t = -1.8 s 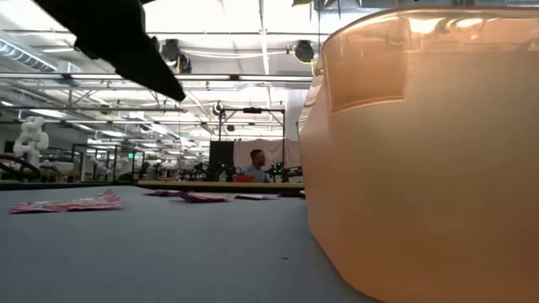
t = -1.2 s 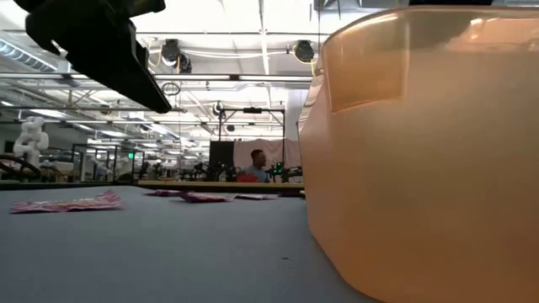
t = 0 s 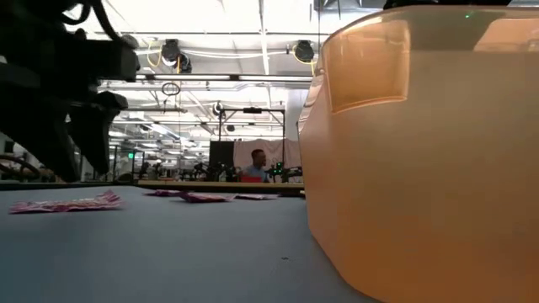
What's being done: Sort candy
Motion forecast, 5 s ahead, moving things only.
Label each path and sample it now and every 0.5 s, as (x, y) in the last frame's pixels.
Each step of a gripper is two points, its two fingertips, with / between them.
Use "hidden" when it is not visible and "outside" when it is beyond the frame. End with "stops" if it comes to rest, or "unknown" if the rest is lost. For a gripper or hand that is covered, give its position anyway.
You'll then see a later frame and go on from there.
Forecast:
purple candy packet: (67, 205) (63, 206) (58, 207) stops
robot's left gripper: (105, 172)/(73, 180) (120, 191)/(91, 193) (104, 204)/(88, 203) (100, 195)/(99, 195) (90, 139)/(89, 138) (35, 158)/(15, 155) (100, 159)/(87, 161) (97, 193)/(79, 195) (92, 196)/(75, 196) (109, 172)/(109, 172) (97, 169)/(94, 168)
robot's right gripper: (386, 123)/(389, 121) (388, 120)/(390, 119) (389, 120)/(391, 118) (387, 118)/(388, 116) (387, 118)/(389, 116) (393, 112)/(393, 111) (392, 111)/(392, 110) (391, 110)/(391, 109) (391, 110)/(391, 109) (391, 110)/(391, 109) (387, 105)/(387, 105)

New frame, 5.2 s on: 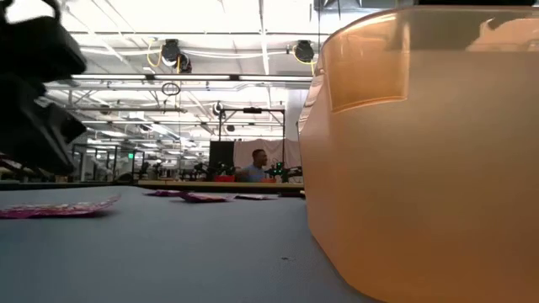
purple candy packet: (56, 209) (56, 209) (56, 209) (64, 210) (69, 210) (69, 210) (75, 210) (102, 208) (109, 206) (115, 198) (173, 144)
robot's left gripper: (64, 171)/(55, 168) (23, 194)/outside (34, 190)/outside (64, 188)/(29, 205) (67, 185)/(64, 186) (43, 186)/(38, 186) (63, 206)/(60, 207) (97, 204)/(95, 205) (96, 212)/(93, 213) (102, 204)/(99, 205) (136, 150)/(131, 151)
robot's right gripper: (371, 91)/(368, 93) (337, 54)/(333, 64) (290, 57)/(293, 67) (254, 79)/(258, 89) (218, 84)/(223, 91) (154, 171)/(158, 158) (145, 171)/(150, 159) (153, 211)/(152, 195) (150, 226)/(147, 207) (149, 218)/(149, 217) (183, 148)/(182, 148)

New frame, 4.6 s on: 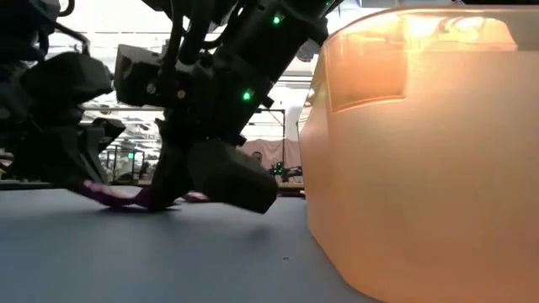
purple candy packet: (116, 196) (188, 131) (305, 25) hidden hidden hidden hidden hidden hidden hidden hidden
robot's left gripper: (105, 198)/(102, 198) (141, 136)/(136, 137) (148, 116)/(143, 115) (157, 95)/(152, 91) (155, 93)/(150, 88) (155, 92)/(150, 88) (159, 84)/(154, 79) (155, 87)/(149, 81) (125, 128)/(113, 123) (12, 107)/outside outside
robot's right gripper: (156, 213)/(156, 212) (194, 131)/(194, 131) (322, 21)/(322, 21) outside outside outside outside outside outside outside outside

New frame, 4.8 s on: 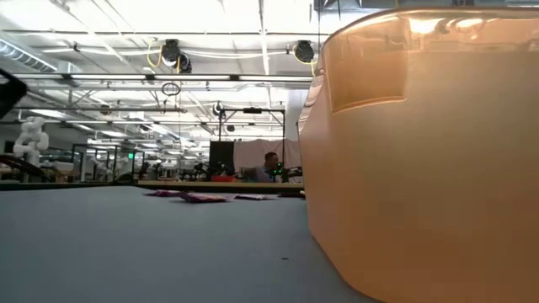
purple candy packet: hidden hidden hidden hidden (47, 217) (49, 218) (49, 218) (66, 215) (72, 213) (84, 209) (139, 152)
robot's left gripper: outside outside outside outside (75, 181)/(17, 209) (29, 154)/outside (32, 183)/outside (66, 210)/(14, 223) (63, 214)/(17, 223) (62, 212)/(16, 217) (78, 87)/(22, 55)
robot's right gripper: outside outside outside (348, 8)/(325, 32) (133, 90)/(142, 89) (68, 139)/(87, 135) (30, 118)/(57, 118) (41, 196)/(66, 185) (52, 249)/(71, 229) (70, 239)/(71, 237) (120, 158)/(120, 158)

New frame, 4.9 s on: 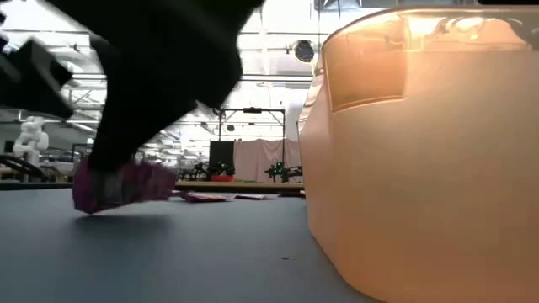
purple candy packet: (123, 184) (202, 25) hidden hidden hidden hidden hidden hidden hidden hidden hidden
robot's left gripper: (65, 113)/(4, 85) (122, 32)/(89, 7) (130, 26)/(101, 1) (169, 22)/outside (173, 19)/outside (173, 19)/outside (173, 20)/outside (175, 21)/outside (177, 22)/outside (211, 64)/(212, 52) (219, 90)/(223, 82)
robot's right gripper: (106, 187)/(106, 187) (189, 24)/(189, 24) outside outside outside outside outside outside outside outside outside

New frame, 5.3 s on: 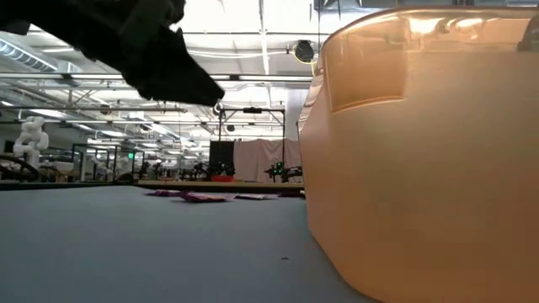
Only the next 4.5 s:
purple Skittles packet: (206, 198) (206, 198) (206, 198) (206, 198) (206, 198) (206, 198) (196, 182) (198, 136) (201, 93) (201, 58)
robot's left gripper: (216, 102)/(222, 94) (197, 140)/(206, 138) (195, 143)/(204, 141) (193, 165)/(198, 170) (200, 194)/(199, 204) (201, 200)/(201, 203) (203, 176)/(203, 176) (202, 102)/(202, 102) (210, 25)/(210, 25) outside
robot's right gripper: outside outside outside outside outside outside outside (404, 15)/(395, 28) (270, 59)/(273, 72) (238, 62)/(251, 73)

